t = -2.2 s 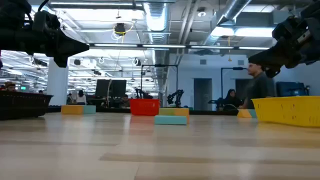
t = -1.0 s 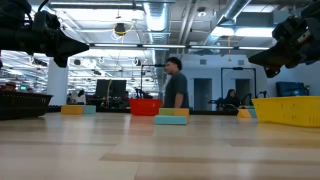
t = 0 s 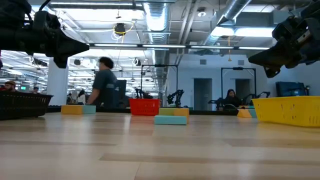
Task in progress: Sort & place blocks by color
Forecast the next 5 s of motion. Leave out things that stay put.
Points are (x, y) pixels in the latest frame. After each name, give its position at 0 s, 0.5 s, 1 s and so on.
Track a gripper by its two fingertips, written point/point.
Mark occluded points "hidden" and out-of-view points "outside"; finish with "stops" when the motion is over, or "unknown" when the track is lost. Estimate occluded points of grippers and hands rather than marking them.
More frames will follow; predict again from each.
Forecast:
long teal block: (87, 109) (87, 109) (87, 109) (87, 109) (87, 109) (93, 106) hidden hidden hidden hidden hidden
orange block: (72, 109) (72, 109) (72, 109) (72, 109) (72, 109) (66, 110) (62, 110) stops
robot's left gripper: (89, 50)/(89, 50) (95, 38)/(95, 38) (100, 67)/(102, 67) (97, 93)/(96, 96) (90, 109)/(88, 112) (89, 113)/(89, 113) (131, 81)/(131, 80) (151, 88)/(152, 87) (150, 80)/(157, 75) (139, 65)/(144, 61) (131, 68)/(131, 63)
robot's right gripper: (250, 63)/(249, 63) (242, 34)/(242, 35) (235, 57)/(236, 58) (232, 54)/(233, 57) (233, 59)/(233, 64) (232, 56)/(233, 60) (232, 56)/(233, 60) (232, 53)/(232, 57) stops

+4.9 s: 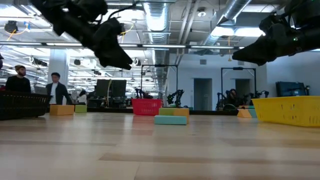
yellow-green block: hidden hidden hidden hidden hidden hidden hidden hidden (268, 60) (200, 25) (186, 27)
robot's left gripper: (131, 69)/(132, 64) (130, 59)/(128, 54) (130, 58)/(127, 53) (129, 60)/(125, 58) (130, 62)/(130, 61) (134, 53)/(135, 51) (134, 54)/(135, 51) (134, 56)/(134, 53) (137, 36)/(133, 31) (151, 13)/(145, 14) (173, 25)/(170, 31)
robot's right gripper: (233, 54)/(232, 57) (225, 51)/(224, 55) (203, 42)/(202, 47) (214, 60)/(211, 66) (292, 77)/(283, 81) outside outside outside (246, 45)/(247, 51) (197, 17)/(194, 26) (172, 20)/(170, 30)

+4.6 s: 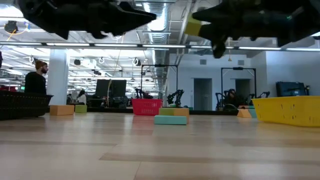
yellow-green block: (194, 24) (184, 27) (175, 30) (170, 32) (150, 36) (93, 59) (40, 86) hidden hidden hidden hidden
robot's left gripper: (158, 18)/(154, 21) (173, 26)/(170, 33) (173, 28)/(171, 34) (171, 30)/(172, 34) (164, 36)/(164, 40) (92, 62)/(92, 61) (31, 92)/(33, 91) (31, 93)/(33, 92) (33, 88)/(35, 85) (120, 40)/(118, 35) (109, 76)/(114, 77)
robot's right gripper: (191, 18)/(189, 27) (171, 21)/(169, 31) (168, 28)/(167, 37) (168, 23)/(168, 33) (169, 26)/(167, 45) (169, 37)/(168, 54) (169, 38)/(168, 54) (169, 40)/(169, 57) (169, 42)/(169, 58) (170, 45)/(170, 61) (172, 51)/(172, 67)

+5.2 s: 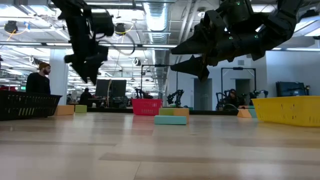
orange block: (62, 110) (62, 110) (61, 110) (106, 102) (154, 51) (150, 36) (149, 33) (149, 39) (152, 33) (155, 27) (160, 26)
robot's left gripper: (85, 84)/(93, 86) (65, 104)/(72, 107) (64, 113)/(68, 114) (116, 101)/(118, 100) (163, 48)/(161, 42) (157, 33)/(155, 25) (156, 32)/(154, 23) (156, 37)/(154, 29) (158, 35)/(156, 27) (162, 25)/(160, 17) (162, 23)/(160, 14)
robot's right gripper: (172, 53)/(172, 69) (174, 56)/(173, 72) (175, 61)/(175, 76) (175, 61)/(175, 76) (174, 54)/(172, 68) (171, 28)/(164, 30) (157, 29)/(157, 22) (160, 38)/(158, 26) (158, 39)/(157, 27) (155, 33)/(155, 20) (154, 27)/(154, 16)

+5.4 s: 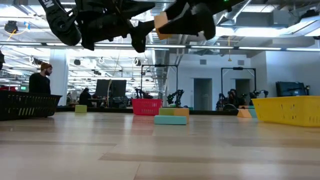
orange block: (163, 26) (235, 50) (285, 75) hidden hidden hidden hidden hidden hidden hidden hidden
orange block: (244, 113) (244, 113) (244, 113) (244, 113) (244, 113) (244, 113) (244, 113) (237, 113) (230, 113) stops
robot's left gripper: (161, 21)/(155, 7) (161, 43)/(158, 32) (169, 46)/(167, 37) (167, 51)/(165, 43) (158, 52)/(158, 45) (153, 55)/(153, 48) (151, 57)/(151, 51) stops
robot's right gripper: (163, 32)/(161, 22) (248, 56)/(240, 59) (306, 81)/(286, 82) (308, 91)/(286, 90) (248, 75)/(252, 74) (241, 88)/(255, 86) (246, 108)/(258, 104) (243, 110)/(253, 108) stops

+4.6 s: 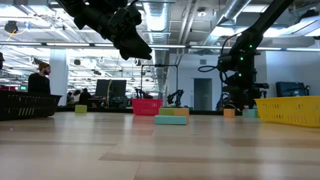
teal block: (250, 113) (250, 113) (248, 113) (247, 113) (245, 113) (241, 107) (237, 99) (187, 67) (155, 59) (146, 52) (144, 44)
robot's left gripper: (151, 58)/(151, 52) (151, 58)/(151, 52) (149, 61)/(149, 55) (145, 66)/(145, 62) (144, 67)/(145, 62) (146, 65)/(146, 60) (139, 40)/(138, 36) (128, 46)/(127, 42) (132, 55)/(128, 53) (140, 47)/(141, 48) (141, 40)/(142, 41)
robot's right gripper: (241, 110)/(251, 109) (242, 110)/(253, 109) (241, 110)/(251, 110) (241, 110)/(249, 110) (241, 112)/(249, 112) (240, 113)/(248, 113) (233, 97)/(237, 97) (184, 64)/(186, 68) (155, 53)/(155, 60) (148, 45)/(147, 54) (145, 35)/(145, 44)

